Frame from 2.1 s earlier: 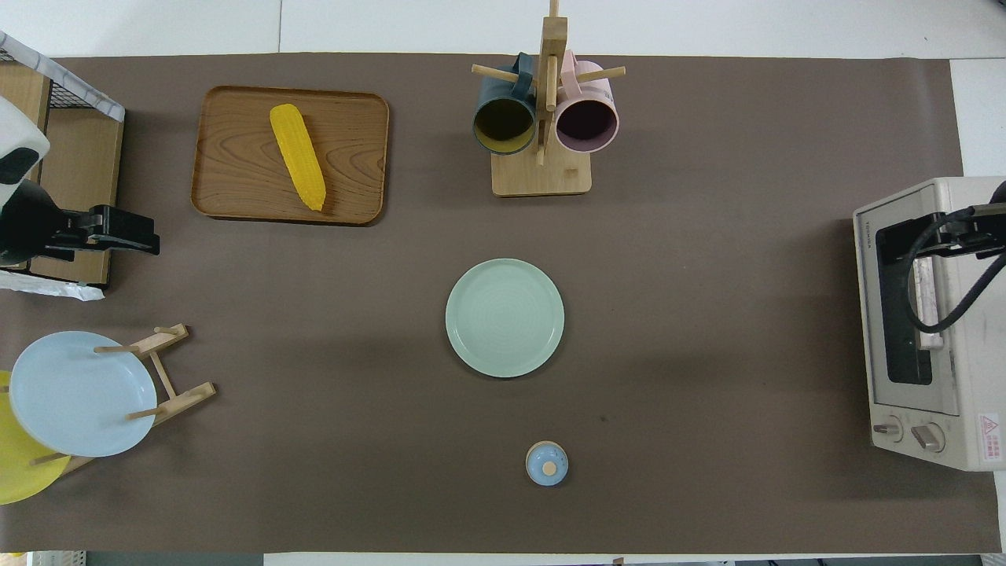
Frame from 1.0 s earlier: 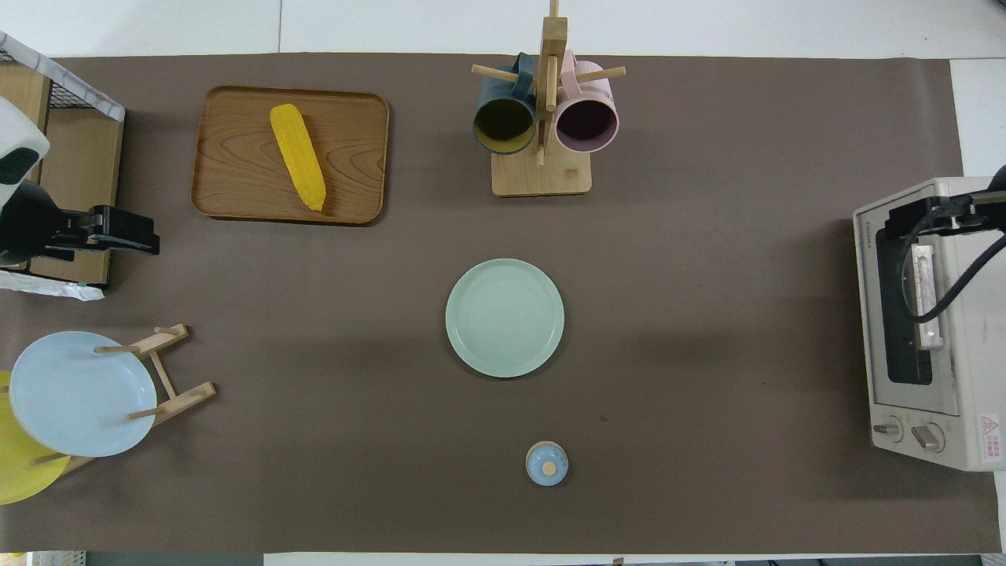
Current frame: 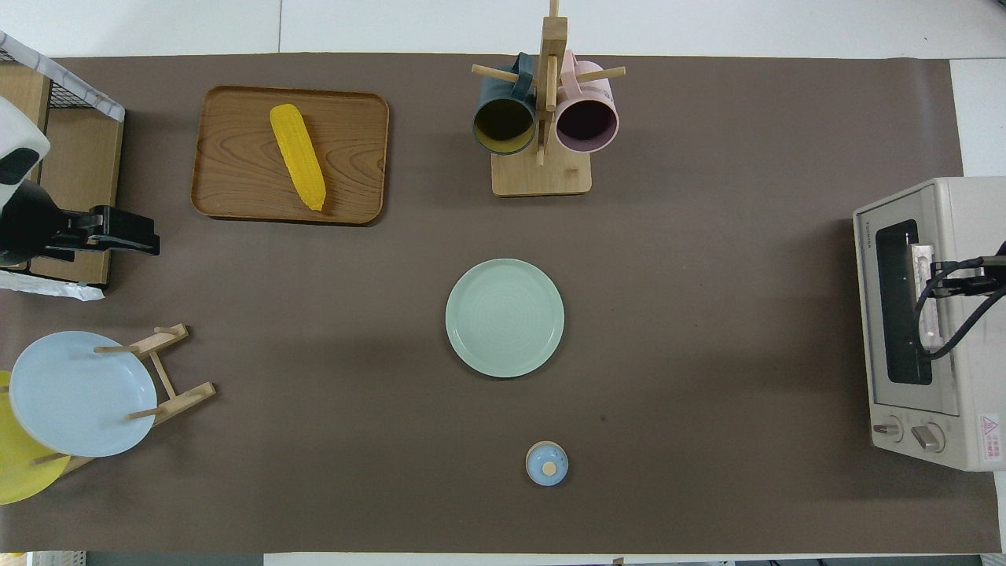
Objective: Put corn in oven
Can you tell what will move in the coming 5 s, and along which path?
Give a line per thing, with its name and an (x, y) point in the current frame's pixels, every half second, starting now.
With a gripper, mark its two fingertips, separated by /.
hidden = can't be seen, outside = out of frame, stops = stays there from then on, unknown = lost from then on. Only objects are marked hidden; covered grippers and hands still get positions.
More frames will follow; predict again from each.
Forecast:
toaster oven door with glass window: (905, 299) (905, 299) (905, 299) (905, 299) (898, 299) (876, 301) (851, 303) (830, 305) (825, 307) stops
robot's left gripper: (149, 243)/(68, 250) (149, 243)/(68, 250) (149, 243)/(68, 250) (150, 243)/(69, 250) (151, 242)/(70, 249) (155, 236)/(76, 242) (199, 196)/(129, 205) (288, 152)/(232, 171) (310, 129)/(261, 151) (313, 133)/(269, 152) (310, 141)/(285, 151)
robot's right gripper: (934, 288)/(934, 288) (941, 292)/(940, 292) (935, 292)/(934, 292) (930, 291)/(930, 292) (920, 291)/(919, 291) (873, 292)/(872, 293) (820, 294)/(820, 294) (770, 291)/(769, 292) (755, 294)/(755, 294) (748, 293)/(748, 293) (730, 269)/(730, 269)

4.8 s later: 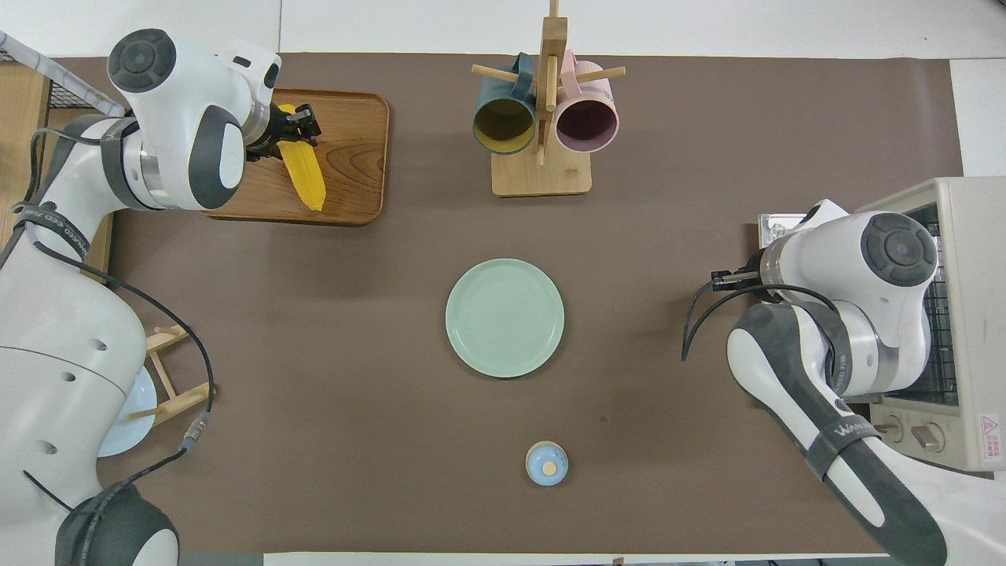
yellow corn cob: (299, 156) (296, 152) (391, 233) (454, 290) (491, 328) (501, 324) (494, 319) (494, 319) hidden (494, 319) (494, 319)
robot's left gripper: (308, 140)/(283, 151) (302, 128)/(275, 140) (403, 206)/(372, 218) (490, 285)/(459, 291) (516, 303)/(488, 304) (521, 302)/(487, 302) (475, 254)/(416, 263) (362, 187)/(297, 204) (216, 199)/(141, 215) (184, 248)/(101, 255) (160, 239)/(77, 247)
robot's right gripper: (729, 279)/(729, 279) (742, 265)/(732, 267) (767, 280)/(740, 282) (824, 290)/(786, 292) (855, 286)/(778, 292) (853, 286)/(776, 293) (843, 278)/(766, 288) (709, 272)/(635, 284) (542, 307)/(477, 315) (480, 323)/(428, 333) (458, 333)/(434, 338)

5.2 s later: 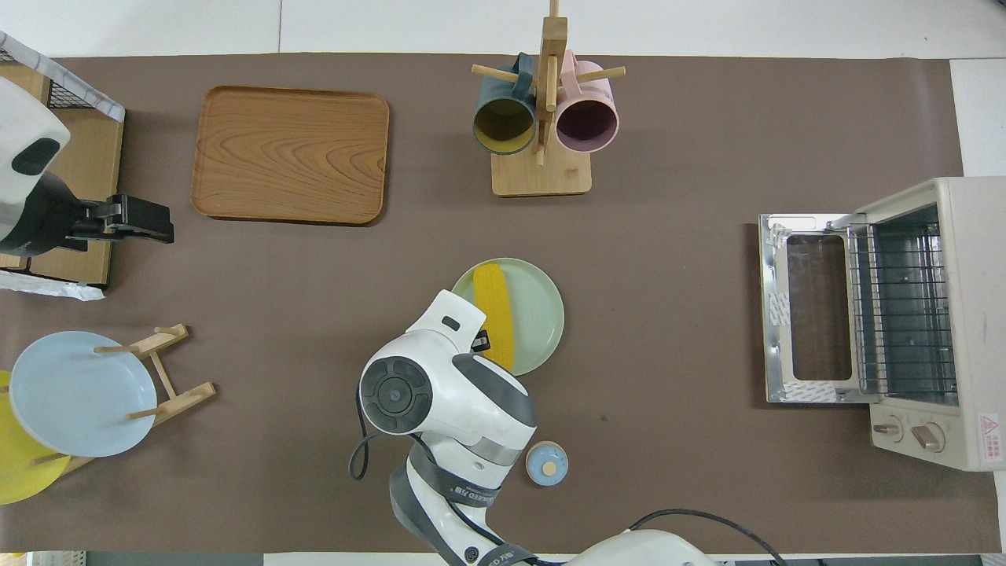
yellow corn cob: (494, 319) (506, 330) (545, 299) (559, 286) (695, 272) hidden hidden hidden hidden hidden hidden
pale green plate: (505, 318) (505, 325) (545, 300) (566, 287) (690, 272) hidden hidden hidden hidden hidden hidden
robot's left gripper: (163, 231)/(82, 239) (168, 230)/(88, 238) (172, 246)/(92, 250) (157, 252)/(74, 255) stops
robot's right gripper: (461, 337)/(438, 343) (453, 339)/(451, 339) (484, 319)/(483, 320) (615, 277)/(613, 277) (747, 285)/(745, 285) (796, 289)/(794, 289) (845, 293)/(843, 293) (838, 301)/(836, 301) (849, 302)/(826, 302) (814, 292)/(804, 292) (735, 310)/(735, 310)

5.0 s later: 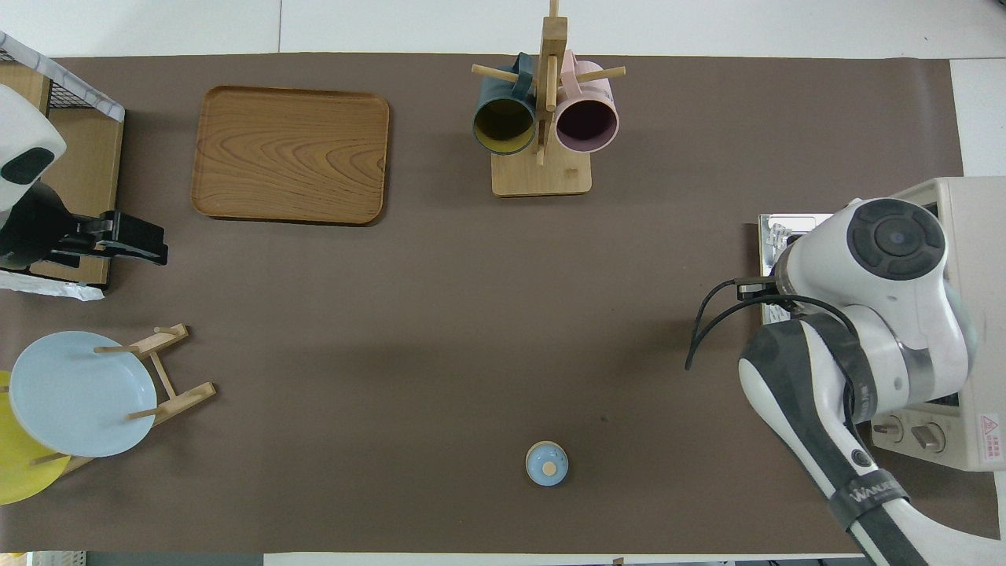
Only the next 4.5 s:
pale green plate: hidden (902, 308) (902, 308) (909, 307) hidden hidden (954, 305) stops
toaster oven door with glass window: (817, 308) (817, 308) (817, 308) (833, 305) (880, 300) (905, 299) stops
robot's right gripper: (735, 310)/(735, 310) (731, 313)/(731, 313) (749, 311)/(748, 311) (772, 306)/(771, 306) (891, 288)/(890, 288) (937, 285)/(936, 285) (933, 262)/(924, 263) (948, 267)/(909, 273) (968, 253)/(880, 271) (960, 245)/(872, 264)

